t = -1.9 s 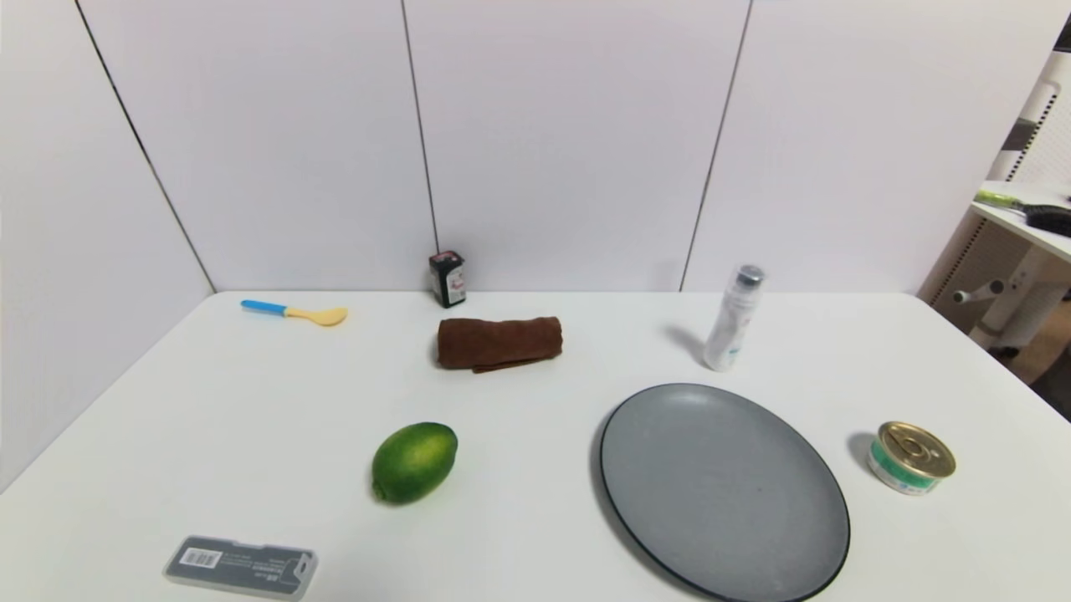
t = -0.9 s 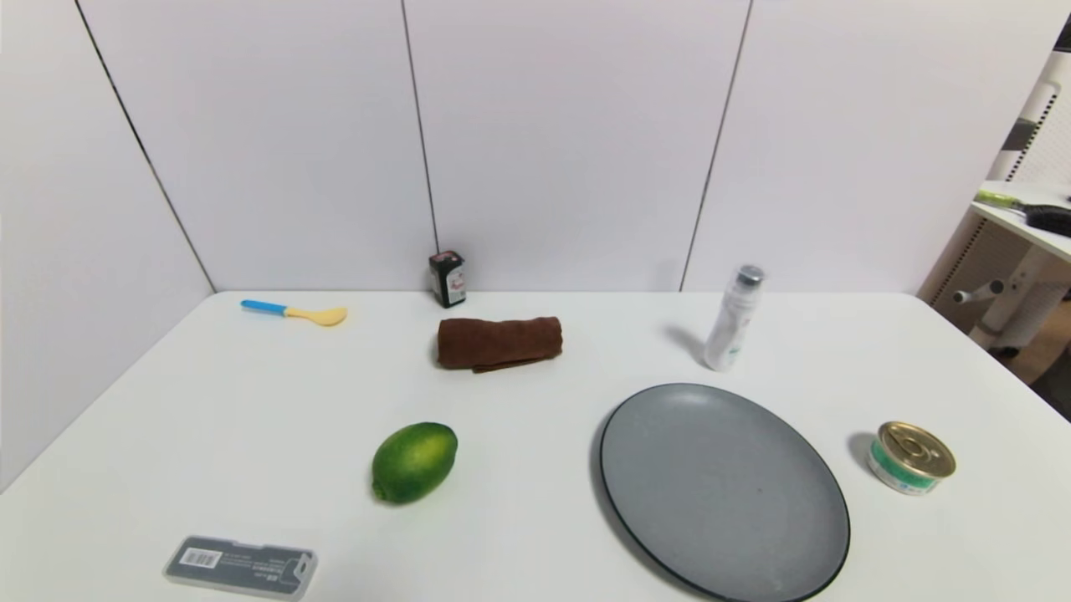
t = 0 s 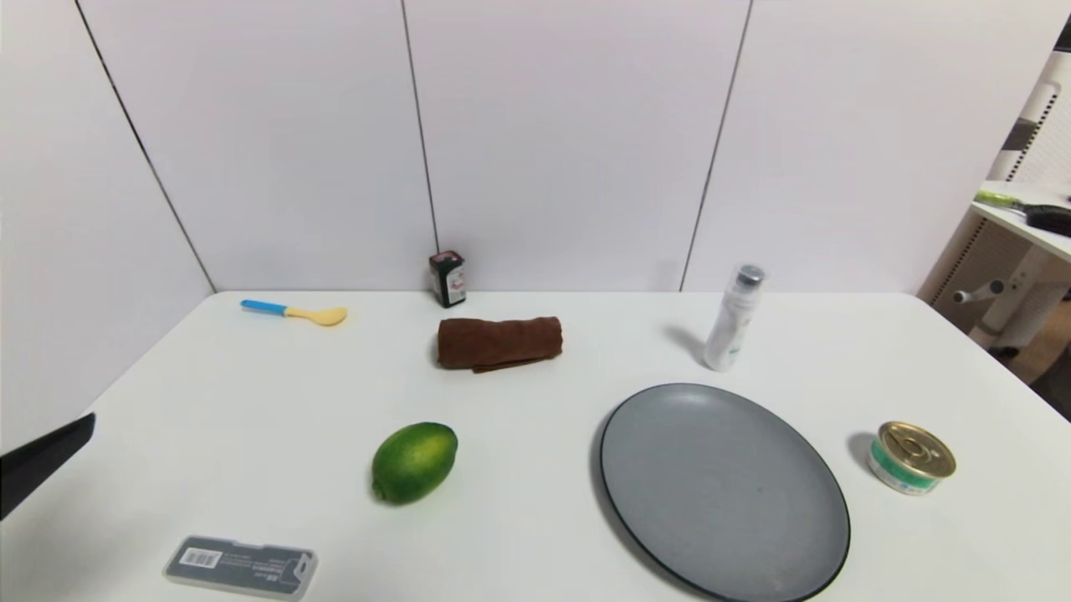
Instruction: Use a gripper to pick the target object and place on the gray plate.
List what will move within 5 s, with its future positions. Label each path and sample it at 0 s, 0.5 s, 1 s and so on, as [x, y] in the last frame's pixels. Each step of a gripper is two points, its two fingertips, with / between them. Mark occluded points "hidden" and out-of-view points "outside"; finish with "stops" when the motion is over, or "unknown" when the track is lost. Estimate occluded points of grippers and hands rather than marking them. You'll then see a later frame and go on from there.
rolled brown towel: [499, 343] [499, 343] [499, 343] [499, 343] [499, 343] [499, 343] [499, 343] [500, 344] [500, 346] [501, 345] [518, 332]
robot's left gripper: outside/[87, 410] [262, 233]/[317, 313] [438, 251]/[473, 315] [502, 295]/[527, 349] [500, 304]/[524, 352] [500, 311]/[526, 355] [501, 321]/[526, 365] [502, 326]/[527, 369] [507, 340]/[520, 362] [511, 343]/[517, 355] [527, 326]/[534, 339]

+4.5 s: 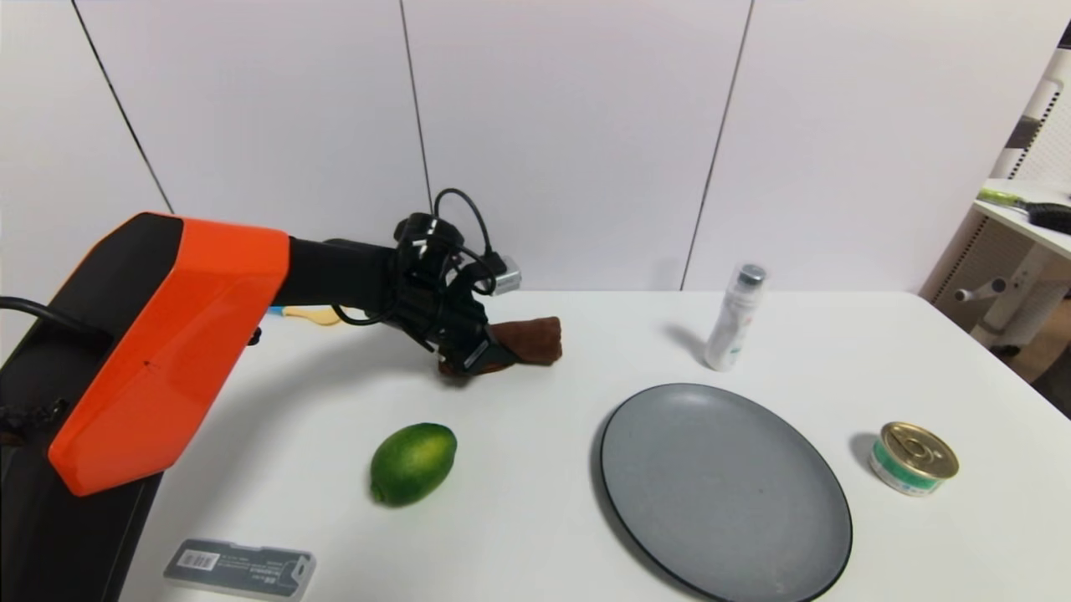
rolled brown towel: [500, 346] [512, 332] [591, 339] [675, 396] [727, 464] [734, 482] stops
robot's left gripper: [511, 344]/[517, 355] [523, 327]/[529, 340] [598, 335]/[605, 352] [682, 389]/[690, 411] [726, 456]/[734, 480] [724, 444]/[745, 507] [708, 399]/[739, 488] [593, 294]/[625, 378] [412, 303]/[451, 381] [208, 335]/[278, 400] [24, 440]/[144, 497]

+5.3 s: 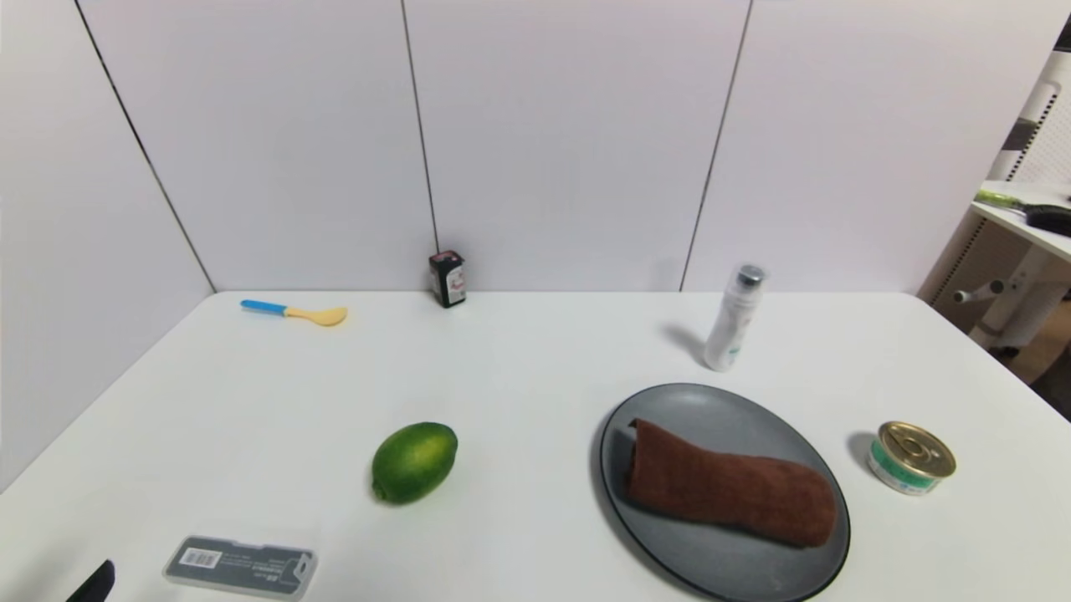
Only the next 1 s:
robot's left gripper: outside/[90, 573] outside outside

